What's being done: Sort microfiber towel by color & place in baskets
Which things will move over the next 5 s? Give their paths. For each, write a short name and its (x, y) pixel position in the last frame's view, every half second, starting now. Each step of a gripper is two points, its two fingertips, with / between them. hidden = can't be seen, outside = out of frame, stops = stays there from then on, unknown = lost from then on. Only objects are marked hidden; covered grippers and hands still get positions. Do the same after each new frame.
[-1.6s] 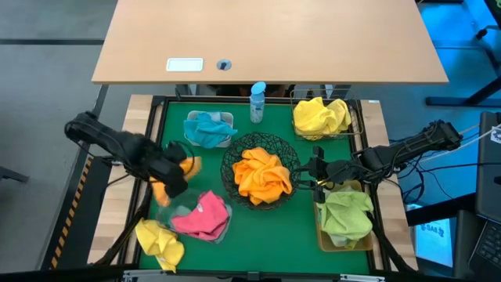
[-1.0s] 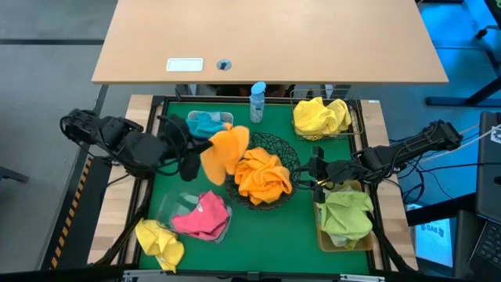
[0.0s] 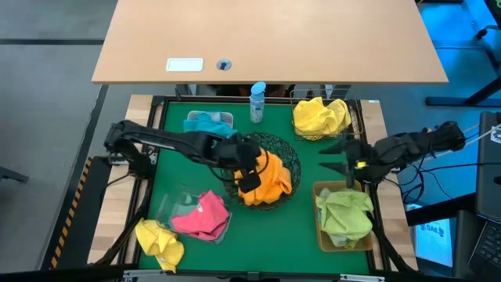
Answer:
yellow microfiber towel: (160, 244) (160, 244) (160, 244) (160, 244) (160, 244) (160, 244) (160, 244) (160, 244) (161, 245) (168, 249) (212, 257)
robot's left gripper: (259, 163)/(259, 163) (257, 162)/(258, 164) (248, 170)/(250, 176) (209, 211)/(212, 218) (184, 239)/(189, 244) (164, 250)/(170, 254) (163, 245)/(169, 249) (159, 246)/(165, 249) (160, 244)/(163, 246) (165, 254)/(165, 254) (204, 240)/(204, 240)
robot's right gripper: (318, 165)/(318, 154) (317, 165)/(317, 156) (316, 166)/(316, 157) (316, 169)/(316, 160) (317, 171)/(316, 161) stops

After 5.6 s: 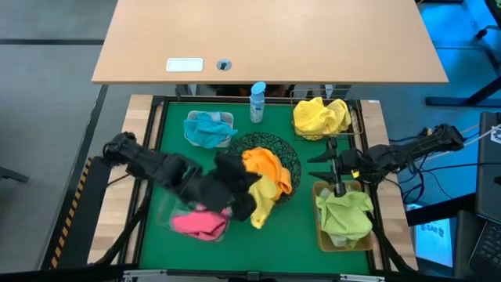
yellow microfiber towel: (261, 198) (270, 179) (280, 183) (282, 182) (293, 169) (317, 140) (341, 112) (333, 107) (325, 106) (323, 111) (323, 113)
robot's left gripper: (258, 177)/(258, 177) (281, 153)/(281, 153) (297, 158)/(297, 158) (299, 161)/(299, 162) (282, 154)/(283, 158) (245, 144)/(246, 148) (225, 156)/(226, 160) (215, 170)/(215, 174) (215, 165)/(215, 169) (217, 158)/(216, 162) (212, 155)/(212, 158)
robot's right gripper: (309, 173)/(307, 163) (304, 171)/(303, 159) (293, 169)/(293, 157) (291, 168)/(291, 167) (297, 155)/(297, 154) (327, 115)/(328, 115) (357, 91)/(357, 91) (343, 88)/(344, 88) (334, 86)/(334, 86) (323, 98)/(324, 98) (322, 103)/(322, 103)

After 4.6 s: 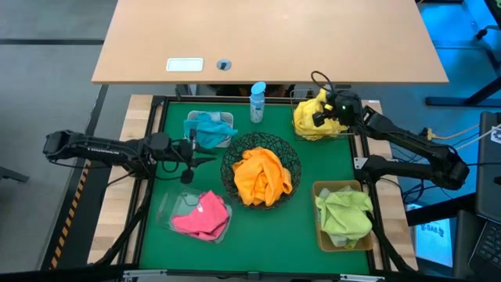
robot's left gripper: (217, 156)/(217, 159) (211, 156)/(211, 159) (207, 157)/(207, 161) (202, 154)/(202, 158) (196, 152)/(196, 156) (197, 151)/(196, 155) (199, 154)/(199, 158) (199, 153)/(199, 157) (199, 153)/(199, 157) (199, 154)/(199, 157) (199, 159)/(198, 162)
robot's right gripper: (322, 101)/(322, 101) (322, 103)/(322, 103) (323, 104)/(323, 104) (323, 104)/(323, 104) (323, 105)/(323, 105) (323, 104)/(323, 104) (321, 105)/(325, 103) (316, 108)/(323, 104) (323, 102)/(330, 97) (322, 130)/(325, 124) (307, 157)/(309, 149)

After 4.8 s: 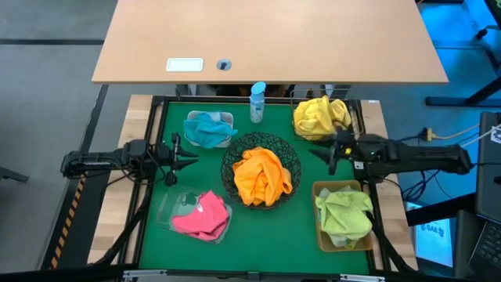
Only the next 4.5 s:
robot's right gripper: (310, 148)/(312, 140) (308, 157)/(310, 150) (309, 162)/(310, 155) (311, 162)/(312, 154) (315, 164)/(315, 155) stops

